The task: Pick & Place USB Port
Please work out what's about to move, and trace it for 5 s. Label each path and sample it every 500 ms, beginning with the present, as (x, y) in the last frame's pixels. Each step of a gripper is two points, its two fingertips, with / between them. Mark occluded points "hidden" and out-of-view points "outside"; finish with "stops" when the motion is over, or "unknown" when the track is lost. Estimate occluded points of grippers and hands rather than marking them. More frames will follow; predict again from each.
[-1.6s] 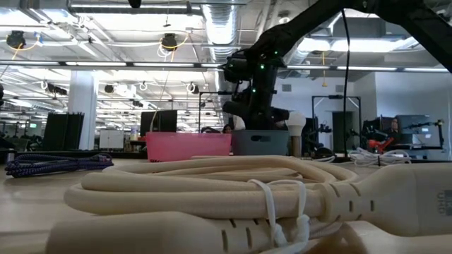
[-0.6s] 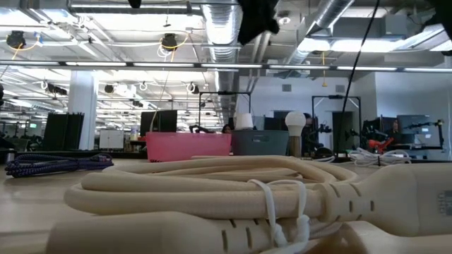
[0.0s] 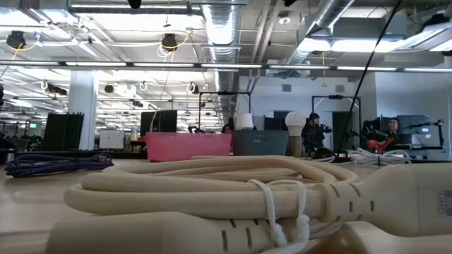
robot's right gripper: (284, 3)/(285, 7) outside (316, 4)/(317, 7) (320, 18)/(321, 23) (308, 15)/(309, 21) (300, 25)/(297, 30) (297, 67)/(292, 70) (274, 78)/(264, 89) (277, 127)/(268, 130) (283, 170)/(274, 168) (280, 185)/(273, 183)

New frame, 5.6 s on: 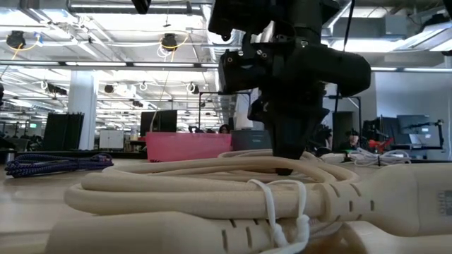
beige coiled cable: (278, 163) (253, 126) (222, 79) (207, 80) (204, 103) (202, 118) (201, 129) (199, 140) stops
robot's right gripper: (282, 180)/(281, 180) (243, 102)/(243, 102) (219, 34)/(219, 34) (201, 46)/(201, 47) (193, 95)/(194, 96) (186, 111)/(186, 111) (185, 112)/(186, 112) (187, 90)/(190, 92) (223, 30)/(225, 33) (276, 2)/(276, 7) outside

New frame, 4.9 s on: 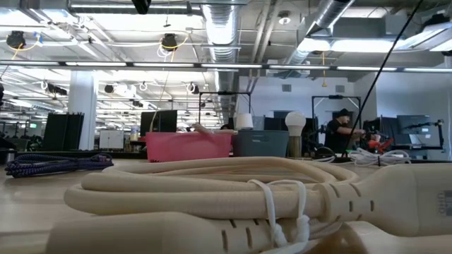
robot's right gripper: outside outside (428, 1)/(430, 6) outside outside outside outside outside outside outside (435, 77)/(436, 78)

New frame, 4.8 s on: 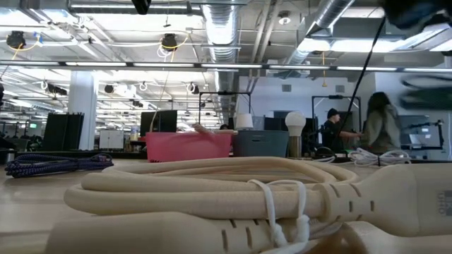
dark green bundled cable: (441, 94) (402, 52) (369, 49) (329, 57) (289, 66) (261, 92) (251, 116) (253, 123) hidden hidden hidden
robot's right gripper: outside (391, 55)/(391, 55) (336, 64)/(336, 64) (285, 68)/(285, 68) (265, 68)/(266, 68) (247, 85)/(248, 85) (242, 115)/(242, 116) (247, 119)/(247, 119) (247, 135)/(248, 136) (241, 128)/(248, 131) (242, 43)/(244, 50)

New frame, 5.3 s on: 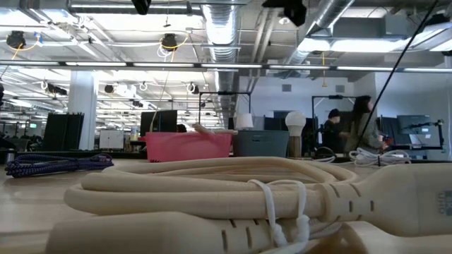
robot's right gripper: outside/(261, 5) outside outside outside outside/(307, 16) (303, 18)/(327, 85) (277, 128)/(306, 162) (302, 109)/(324, 147) (281, 102)/(301, 136) (278, 118)/(293, 142) (284, 138)/(294, 156)

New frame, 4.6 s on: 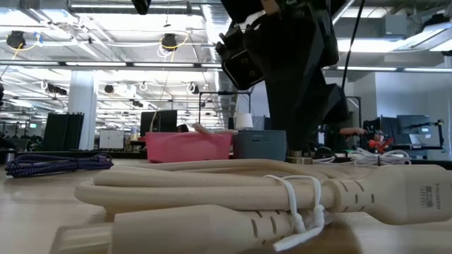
beige cable with white tie: (253, 202) (253, 202) (251, 205) (276, 202) (252, 109) (223, 55) (213, 67) (203, 83) (197, 115) (196, 131) (196, 140)
robot's right gripper: (279, 125)/(292, 146) (279, 139)/(290, 157) (281, 171)/(293, 184) (289, 184)/(294, 188) (270, 144)/(270, 145) (234, 59)/(234, 60) (232, 67)/(232, 68) (214, 83)/(214, 83) (210, 113)/(211, 113) (210, 122)/(212, 124) (190, 79)/(193, 84)

